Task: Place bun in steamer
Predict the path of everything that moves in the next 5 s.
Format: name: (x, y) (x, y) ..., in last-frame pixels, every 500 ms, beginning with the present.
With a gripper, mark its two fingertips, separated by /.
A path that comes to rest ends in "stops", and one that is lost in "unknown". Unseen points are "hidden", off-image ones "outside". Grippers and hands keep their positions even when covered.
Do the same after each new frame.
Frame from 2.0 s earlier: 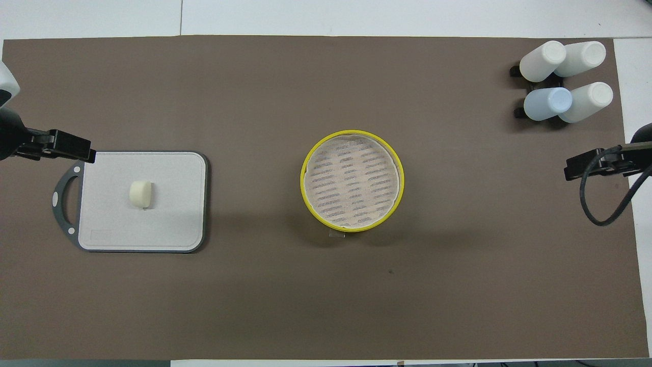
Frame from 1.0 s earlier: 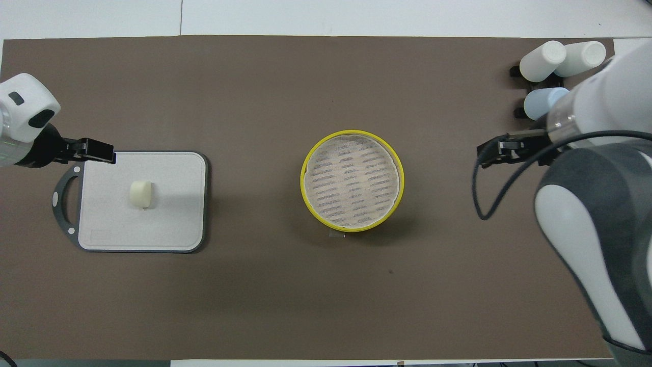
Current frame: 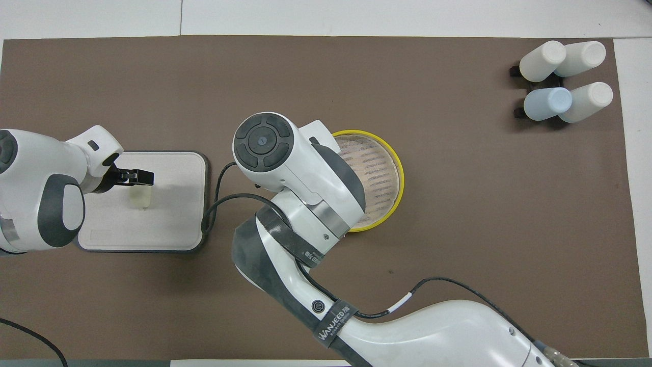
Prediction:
small white bun: (142, 194) (142, 194) (140, 195) (147, 183) (167, 160) (285, 165) hidden hidden (352, 193) stops
yellow-rimmed steamer lid: (352, 180) (352, 180) (352, 180) (354, 181) hidden (589, 108) (588, 108) (586, 107) (578, 111) (510, 136) (424, 164)
robot's left gripper: (149, 179)/(113, 180) (153, 184)/(121, 185) (149, 187)/(133, 187) (142, 172)/(128, 173) (175, 148)/(160, 151) (291, 151)/(276, 156) (352, 174)/(338, 178) (355, 184)/(342, 188) (364, 172)/(330, 183) (288, 125)/(249, 146) (204, 121)/(158, 137)
robot's right gripper: (319, 185)/(279, 178) (323, 175)/(283, 171) (322, 180)/(294, 177) (315, 179)/(311, 178) (423, 119)/(418, 120) (549, 108)/(544, 109) (549, 110)/(545, 111) (548, 112)/(544, 112) (541, 111)/(537, 111) (469, 126)/(464, 125) (347, 163)/(342, 162)

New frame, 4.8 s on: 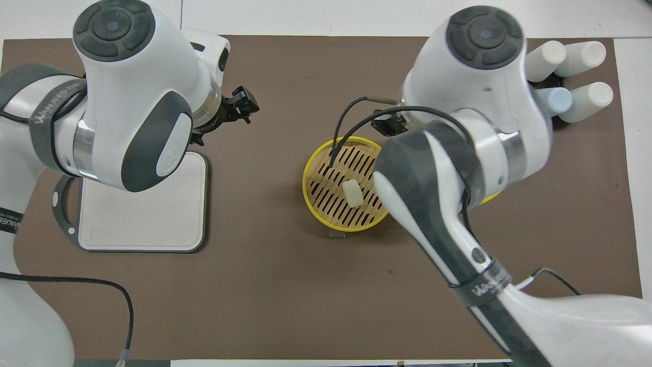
yellow-rimmed steamer lid: (459, 152) (386, 177) (352, 187) (354, 185) (357, 182) (357, 180) stops
robot's left gripper: (245, 117)/(204, 138) (133, 129)/(80, 141) (104, 144)/(49, 151) (96, 145)/(43, 151) (101, 146)/(49, 152) (103, 147)/(51, 152) (105, 149)/(52, 154) (104, 149)/(51, 154) (104, 149)/(51, 154) (103, 149)/(50, 154) (93, 149)/(40, 155)
robot's right gripper: (404, 140)/(399, 139) (319, 172)/(315, 171) (307, 170)/(303, 168) (308, 169)/(304, 168) (317, 162)/(313, 160) (312, 163)/(309, 161) (309, 163)/(305, 161) (308, 163)/(305, 162) (317, 167)/(300, 160) (420, 139)/(372, 133) (536, 141)/(484, 145)

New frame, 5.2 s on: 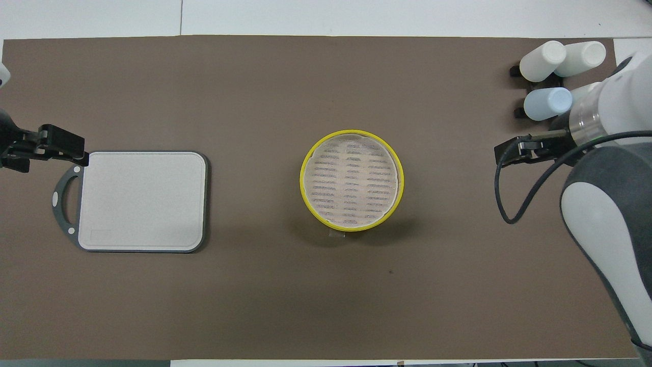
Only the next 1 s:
robot's left gripper: (82, 159)/(26, 166) (64, 174)/(7, 182) (71, 173)/(13, 180)
robot's right gripper: (556, 159)/(503, 163) (592, 162)/(541, 170) (603, 163)/(550, 170)

